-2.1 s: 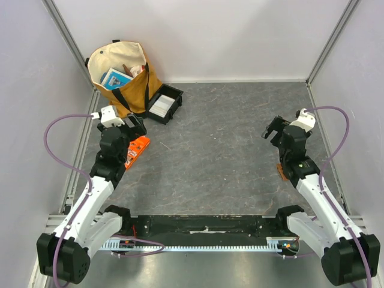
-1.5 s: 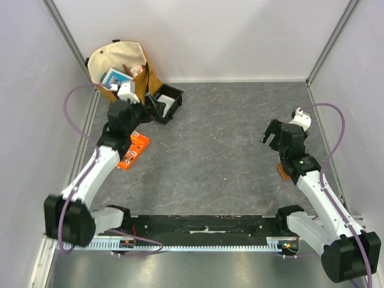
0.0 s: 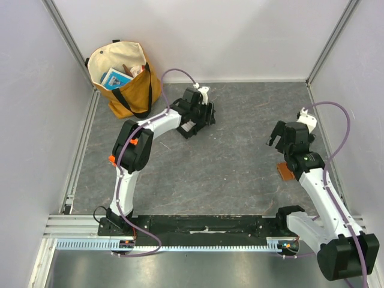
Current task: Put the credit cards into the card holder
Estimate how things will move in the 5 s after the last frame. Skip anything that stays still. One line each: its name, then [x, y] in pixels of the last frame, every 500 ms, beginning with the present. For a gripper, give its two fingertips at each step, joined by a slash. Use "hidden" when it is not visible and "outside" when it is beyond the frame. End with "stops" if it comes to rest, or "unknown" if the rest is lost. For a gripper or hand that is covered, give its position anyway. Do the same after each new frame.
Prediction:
black card box: [194, 119] [214, 136] [223, 143] stops
brown leather card holder: [288, 170] [288, 170] [287, 168] [267, 156] [243, 169] [216, 193] [194, 192] [188, 192] stops
robot's left gripper: [206, 121]/[215, 123] [230, 143]/[239, 146] [229, 139]/[241, 143] [215, 143]/[227, 148] [206, 147]/[219, 152] [184, 163]/[199, 167] [172, 185]/[186, 185] [173, 191]/[185, 189] [178, 191]/[187, 190] [182, 192]/[185, 191] [188, 187]/[189, 187]
robot's right gripper: [274, 137]/[293, 146] [298, 157]/[313, 172] [284, 162]/[298, 176] [272, 151]/[278, 155] [248, 169]/[253, 170] [219, 193]/[224, 193] [189, 187]/[202, 189] [198, 185]/[206, 182] [193, 191]/[199, 185] [194, 194]/[197, 190] [196, 199]/[197, 197]

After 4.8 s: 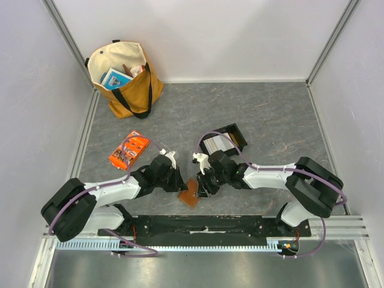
brown leather card holder: [191, 193] [188, 193] [190, 194] [189, 194] [188, 196] [202, 177] [205, 172] [206, 173] [210, 174] [209, 174] [205, 178]
robot's left gripper: [186, 189]/[187, 189] [189, 186]/[190, 186] [191, 185]/[191, 185] [189, 184]/[189, 184] [180, 180]/[180, 180] [173, 178]/[175, 177] [179, 167]/[189, 165] [194, 169]/[203, 169] [198, 186]/[206, 186] [189, 185]/[201, 185] [186, 181]/[198, 181]
robot's right gripper: [196, 197]/[199, 194] [193, 200]/[193, 200] [192, 206]/[192, 206] [193, 211]/[195, 207] [194, 209]/[198, 206] [204, 181]/[213, 176] [210, 144]/[225, 143] [220, 150]/[235, 150] [224, 158]/[237, 158] [213, 173]/[227, 173] [208, 178]/[212, 177]

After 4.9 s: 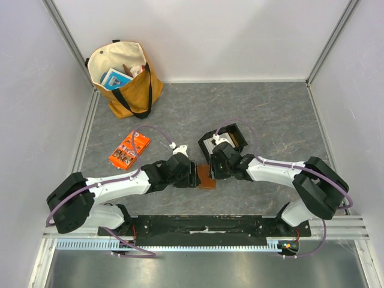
brown leather card holder: [206, 176] [198, 186] stops
robot's left gripper: [187, 181]/[199, 181] [182, 182]/[195, 182] [182, 182]/[195, 183] [190, 161]/[204, 161] [198, 156]/[211, 155] [205, 157]/[216, 156] stops
robot's right gripper: [210, 176]/[215, 175] [204, 182]/[210, 180] [212, 173]/[218, 171] [216, 135]/[227, 133] [220, 137]/[232, 135] [219, 139]/[231, 137] [223, 137]/[229, 137] [226, 136]/[228, 136] [231, 136]/[232, 136] [234, 137]/[235, 137] [237, 137]/[237, 137]

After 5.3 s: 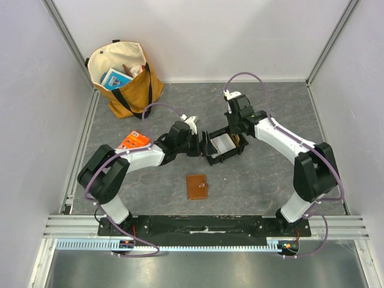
gold credit card: [235, 139] [225, 143] [198, 179] [203, 182] [210, 182] [212, 182] [209, 181] [206, 179] [201, 179] [196, 181] [192, 184]
robot's left gripper: [203, 152]/[216, 151] [184, 158]/[198, 157] [171, 178]/[171, 178] [173, 183]/[173, 183] [181, 184]/[181, 184] [186, 187]/[186, 187] [188, 186]/[188, 186] [188, 186]/[188, 186] [188, 184]/[188, 184] [186, 180]/[188, 180] [174, 181]/[180, 180]
robot's right gripper: [235, 129]/[235, 129] [224, 138]/[224, 138] [196, 175]/[196, 175] [202, 175]/[202, 175] [211, 175]/[211, 175] [211, 177]/[211, 177] [209, 178]/[209, 178] [205, 176]/[205, 176] [200, 175]/[200, 175] [197, 177]/[197, 177] [190, 184]/[190, 184]

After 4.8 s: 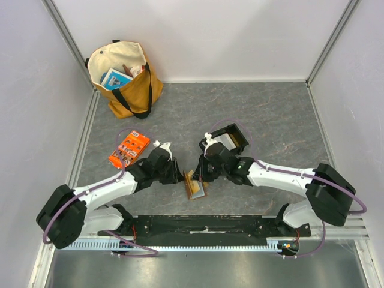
brown leather card holder: [194, 185] [188, 188] [181, 191] [176, 193] [172, 195] [167, 196] [163, 197] [163, 197] [170, 194] [184, 190] [186, 189]
gold credit card: [193, 182] [189, 187] [186, 192] [181, 194] [179, 195] [175, 196] [173, 197] [173, 196] [181, 193] [193, 186] [190, 182]
robot's left gripper: [179, 179]/[183, 178] [170, 182]/[180, 180] [169, 180]/[180, 175] [168, 182]/[180, 177] [170, 181]/[173, 179] [164, 183]/[174, 179] [166, 181]/[171, 180] [168, 179]/[168, 179] [172, 175]/[172, 175] [183, 169]/[183, 169] [172, 174]/[172, 174]
robot's right gripper: [192, 178]/[192, 178] [187, 186]/[187, 186] [183, 187]/[183, 187] [178, 188]/[178, 188] [176, 190]/[176, 190] [173, 191]/[173, 191] [171, 192]/[171, 192] [170, 192]/[170, 192] [182, 187]/[182, 187] [196, 174]/[196, 174] [190, 178]/[190, 178]

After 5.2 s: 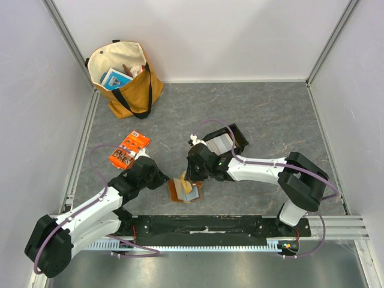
gold credit card: [186, 182] [189, 180] [193, 180] [195, 180] [197, 182] [196, 185] [189, 186] [185, 183] [191, 181] [193, 180] [194, 180]
robot's right gripper: [186, 179]/[186, 179] [189, 173]/[189, 173] [193, 175]/[193, 175] [195, 175]/[195, 175] [196, 176]/[196, 176] [194, 180]/[194, 180] [184, 184]/[184, 184] [185, 177]/[185, 177] [190, 176]/[190, 176] [192, 175]/[192, 175] [196, 174]/[196, 174]

